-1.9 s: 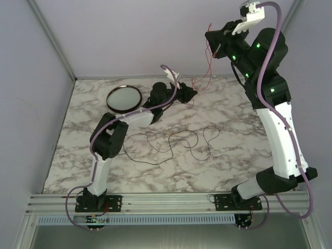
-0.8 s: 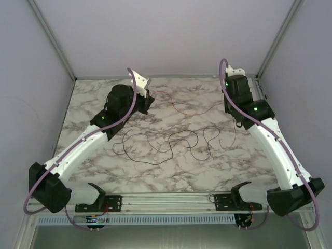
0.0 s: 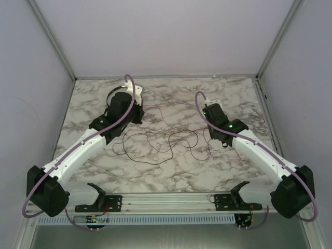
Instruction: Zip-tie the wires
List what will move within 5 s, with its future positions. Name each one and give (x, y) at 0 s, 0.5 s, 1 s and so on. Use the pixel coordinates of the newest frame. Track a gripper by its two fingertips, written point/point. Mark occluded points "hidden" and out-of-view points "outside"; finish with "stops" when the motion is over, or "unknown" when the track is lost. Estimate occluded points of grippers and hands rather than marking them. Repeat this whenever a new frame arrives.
red wire: (189, 130) (175, 138) (169, 144) (170, 147) (172, 150) stops
yellow wire: (182, 101) (182, 101) (182, 101) (182, 101) (182, 101) (182, 101) (182, 101) (182, 101) (182, 101) (182, 100) (180, 88)
robot's left gripper: (143, 112)/(144, 112) (116, 118)/(116, 118) (107, 132)/(107, 132) (109, 141)/(109, 141) (106, 145)/(111, 144) (100, 143)/(111, 141) (93, 106)/(113, 102) (106, 92)/(124, 92) (110, 93)/(127, 94) (111, 92)/(128, 93) (114, 85)/(130, 88)
robot's right gripper: (217, 132)/(217, 132) (189, 142)/(190, 142) (179, 147)/(180, 146) (183, 148)/(183, 148) (188, 155)/(188, 155) (189, 158)/(192, 156) (185, 126)/(197, 123) (186, 108)/(197, 107) (184, 114)/(191, 113) (186, 116)/(186, 116) (188, 78)/(188, 78)

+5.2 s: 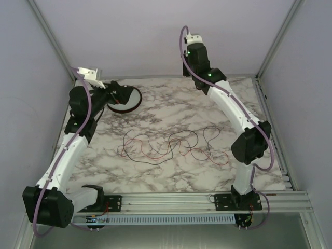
yellow wire: (179, 83) (178, 59) (179, 52) (181, 50) (190, 52) (193, 53) (192, 54) (194, 57) (194, 75) (181, 106) (174, 126)
robot's left gripper: (116, 84)/(132, 87) (134, 93)/(148, 96) (154, 98)/(167, 101) (175, 92)/(186, 95) (182, 92)/(184, 92) (174, 98)/(183, 103) (175, 91)/(187, 100) (184, 88)/(189, 92) (171, 95)/(171, 95) (139, 101)/(140, 101) (118, 132)/(118, 132)
robot's right gripper: (186, 67)/(187, 66) (188, 36)/(188, 36) (191, 29)/(191, 28) (195, 31)/(196, 31) (207, 34)/(207, 34) (212, 33)/(212, 33) (211, 33)/(212, 33) (211, 34)/(211, 34) (226, 50)/(226, 50) (221, 96)/(222, 96) (220, 124)/(221, 124)

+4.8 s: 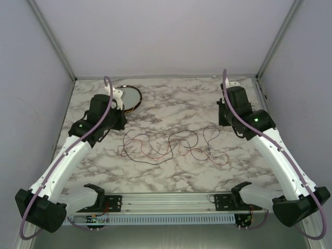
yellow wire: (175, 120) (171, 133) (168, 139) (166, 141) (164, 144) stops
white wire: (170, 113) (170, 113) (170, 113) (170, 113) (170, 113) (170, 113) (170, 113) (170, 113) (170, 113) (170, 113) (170, 106)
robot's left gripper: (126, 121)/(126, 121) (114, 134)/(114, 134) (112, 136)/(113, 136) (110, 139)/(110, 139) (111, 144)/(112, 144) (112, 143)/(113, 144) (108, 139)/(118, 144) (102, 114)/(121, 119) (103, 91)/(124, 94) (103, 85)/(124, 88) (114, 88)/(133, 94)
robot's right gripper: (222, 117)/(222, 117) (217, 134)/(217, 134) (217, 141)/(217, 141) (215, 143)/(216, 143) (211, 143)/(211, 143) (208, 144)/(212, 143) (208, 141)/(214, 140) (194, 119)/(208, 119) (178, 103)/(191, 103) (177, 111)/(182, 111) (178, 99)/(178, 99)

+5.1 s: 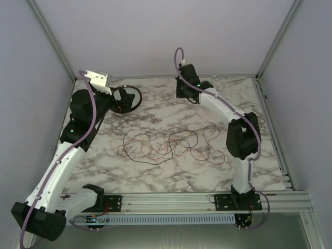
white wire: (170, 105) (179, 65) (170, 57) (174, 56) (179, 56) (181, 56) (185, 57) (186, 59) (186, 59) (187, 61) (188, 69)
robot's left gripper: (115, 88)/(134, 94) (127, 93)/(143, 99) (151, 99)/(165, 107) (159, 98)/(172, 106) (151, 99)/(165, 109) (155, 112)/(169, 120) (165, 114)/(175, 121) (160, 109)/(172, 115) (159, 105)/(171, 115) (166, 117)/(175, 125) (169, 117)/(170, 117)
robot's right gripper: (178, 94)/(179, 94) (186, 37)/(186, 37) (179, 30)/(179, 30) (179, 29)/(180, 29) (186, 25)/(186, 25) (189, 26)/(189, 26) (193, 26)/(194, 26) (195, 29)/(195, 29) (196, 29)/(196, 29) (196, 29)/(196, 29) (199, 32)/(199, 32)

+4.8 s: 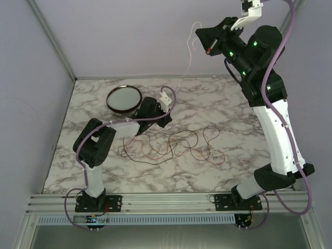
white wire: (188, 62) (187, 82) (184, 93) (177, 95) (172, 100) (169, 112) (173, 121) (177, 128) (182, 134) (185, 138) (185, 139)
robot's left gripper: (171, 119)/(172, 120) (159, 114)/(159, 114) (146, 104)/(146, 104) (125, 87)/(126, 87) (111, 95)/(111, 96) (101, 104)/(102, 104) (112, 117)/(113, 118) (128, 124)/(129, 125) (139, 127)/(142, 130) (133, 119)/(143, 126) (123, 102)/(140, 111)
robot's right gripper: (197, 30)/(198, 30) (202, 47)/(202, 47) (203, 67)/(204, 67) (212, 70)/(213, 70) (217, 79)/(217, 79) (208, 97)/(208, 97) (207, 105)/(208, 105) (224, 113)/(224, 113) (239, 123)/(239, 123) (244, 132)/(245, 133) (249, 130)/(257, 134)

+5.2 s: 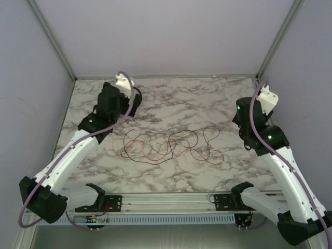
robot's left gripper: (113, 95)/(133, 102) (108, 88)/(129, 93) (123, 128)/(139, 129) (137, 145)/(147, 145) (143, 142)/(147, 143) (144, 141)/(147, 141) (145, 142)/(145, 142) (144, 138)/(144, 138) (143, 138)/(144, 138) (143, 135)/(143, 135) (136, 134)/(136, 134)
robot's right gripper: (242, 115)/(254, 120) (231, 116)/(241, 119) (196, 110)/(205, 111) (177, 113)/(186, 112) (176, 114)/(185, 113) (177, 114)/(185, 113) (177, 115)/(186, 114) (176, 127)/(183, 126) (179, 133)/(182, 132) (185, 133)/(185, 133) (207, 139)/(207, 139)

